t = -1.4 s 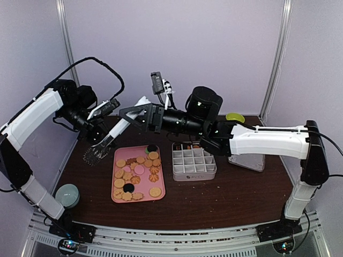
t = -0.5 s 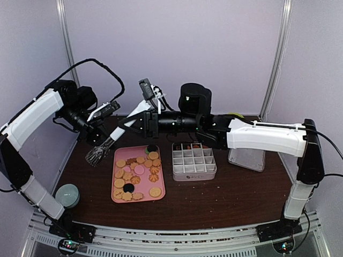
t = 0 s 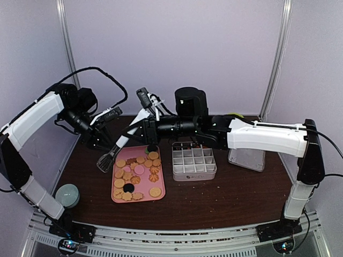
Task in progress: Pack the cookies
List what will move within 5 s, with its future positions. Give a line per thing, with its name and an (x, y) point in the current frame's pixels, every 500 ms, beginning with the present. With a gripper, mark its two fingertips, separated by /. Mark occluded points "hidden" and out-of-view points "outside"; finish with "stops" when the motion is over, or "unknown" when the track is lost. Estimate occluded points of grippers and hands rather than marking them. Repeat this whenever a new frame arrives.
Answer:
white-handled metal tongs: (123, 140) (136, 140) (149, 140) (159, 141) (154, 148) (148, 156) (146, 159) (146, 159) (146, 162) (144, 163) (152, 163)
pink cookie tray: (138, 174) (139, 174) (139, 174) (141, 175) (143, 176) stops
orange swirl cookie: (154, 178) (154, 178) (155, 179) (157, 180) (160, 182) stops
orange swirl cookie: (136, 180) (136, 180) (137, 180) (139, 181) (141, 182) (142, 183) (143, 183) (143, 183) (144, 182) (144, 182) (148, 183)
robot's left gripper: (116, 148)/(114, 152) (100, 151)/(103, 153) (107, 156)/(110, 157) (118, 163)/(121, 165) (119, 166)/(121, 167) (100, 155)/(104, 157) (99, 155)/(103, 156) stops
robot's right gripper: (123, 133)/(126, 131) (138, 139)/(143, 136) (151, 139)/(157, 136) (155, 140)/(160, 138) (144, 153)/(151, 149) (141, 155)/(149, 150) (139, 156)/(148, 151) (139, 156)/(148, 151) (141, 156)/(151, 151) (137, 154)/(146, 150) (150, 157)/(159, 152)

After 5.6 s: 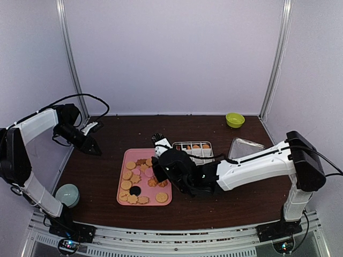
white-handled metal tongs: (159, 164) (159, 165) (158, 167) (160, 163) (164, 145) (166, 136) (157, 156) (159, 162) (159, 165) (159, 161) (164, 148)
orange swirl cookie: (163, 183) (163, 183) (163, 183) (163, 183) (163, 183) (163, 183) (163, 183) (163, 183) (162, 183) (163, 179) (167, 168)
robot's right gripper: (153, 159)/(162, 154) (154, 161)/(163, 156) (152, 162)/(162, 157) (153, 162)/(161, 158) (155, 143)/(163, 140) (161, 130)/(168, 128) (150, 152)/(159, 148) (152, 160)/(162, 155) (153, 162)/(163, 158) (153, 160)/(161, 157) (155, 141)/(164, 137)

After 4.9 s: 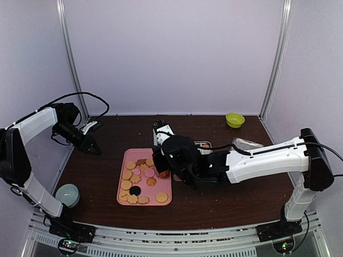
white-handled metal tongs: (160, 153) (180, 126) (176, 132) (176, 132) (176, 132) (177, 133) (160, 144) (150, 159) (148, 162) stops
orange swirl cookie: (164, 173) (180, 144) (177, 151) (177, 151) (177, 153) (177, 156) hidden hidden hidden hidden hidden
robot's right gripper: (154, 147)/(162, 143) (175, 118)/(183, 116) (170, 125)/(178, 123) (169, 125)/(177, 122) (170, 126)/(179, 123) (171, 127)/(180, 124) (155, 135)/(165, 131) (143, 154)/(153, 148) (139, 157)/(148, 151) (142, 159)/(151, 154) (143, 158)/(150, 154)

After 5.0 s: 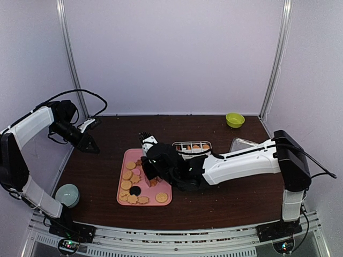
white-handled metal tongs: (150, 163) (162, 127) (184, 127) (188, 132) (188, 135) (188, 136) (188, 138) (189, 140) stops
orange swirl cookie: (153, 182) (161, 148) (184, 145) (188, 150) (188, 154) stops
robot's right gripper: (143, 158)/(151, 154) (159, 120)/(168, 117) (184, 119)/(192, 117) (182, 126)/(190, 124) (182, 127)/(193, 124) (180, 124)/(187, 122) (182, 119)/(190, 117) (192, 119)/(202, 116) (200, 131)/(208, 128) (191, 138)/(197, 135) (191, 129)/(195, 127)

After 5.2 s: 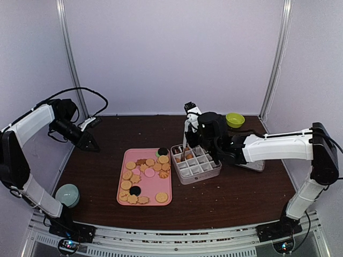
white-handled metal tongs: (188, 141) (188, 140) (187, 135) (176, 132) (134, 140) (127, 134) (125, 132) (146, 169) (145, 177) stops
robot's left gripper: (97, 150)/(99, 151) (97, 150)/(99, 151) (97, 150)/(99, 151) (101, 149)/(103, 151) (110, 151)/(107, 154) (111, 155)/(108, 157) (111, 160)/(111, 160) (112, 158)/(111, 158) (115, 158)/(113, 165) (104, 150)/(107, 158) (101, 150)/(105, 158)
robot's right gripper: (190, 125)/(191, 125) (190, 123)/(191, 123) (194, 117)/(195, 117) (184, 109)/(185, 109) (145, 113)/(145, 113) (139, 107)/(140, 107) (139, 104)/(139, 104) (144, 109)/(146, 109) (141, 116)/(152, 114) (141, 170)/(149, 165) (152, 179)/(157, 174)

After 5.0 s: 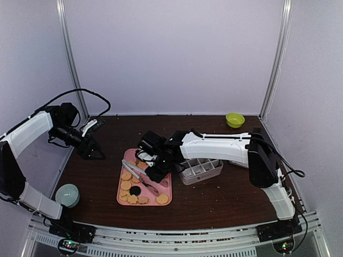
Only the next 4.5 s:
white-handled metal tongs: (145, 177) (144, 173) (140, 143) (133, 112) (125, 100) (120, 102) (127, 114) (133, 128) (135, 130) (134, 132)
robot's left gripper: (101, 150)/(105, 158) (89, 141)/(97, 150) (95, 139)/(101, 147) (117, 138)/(111, 143) (118, 133)/(111, 135) (114, 132)/(114, 132) (118, 149)/(118, 149) (118, 162)/(118, 162) stops
robot's right gripper: (152, 179)/(157, 174) (156, 181)/(158, 179) (157, 173)/(157, 172) (141, 124)/(141, 124) (129, 120)/(129, 120) (121, 120)/(122, 120) (132, 117)/(143, 113) (143, 133)/(149, 125) (136, 127)/(141, 123) (134, 121)/(137, 118)

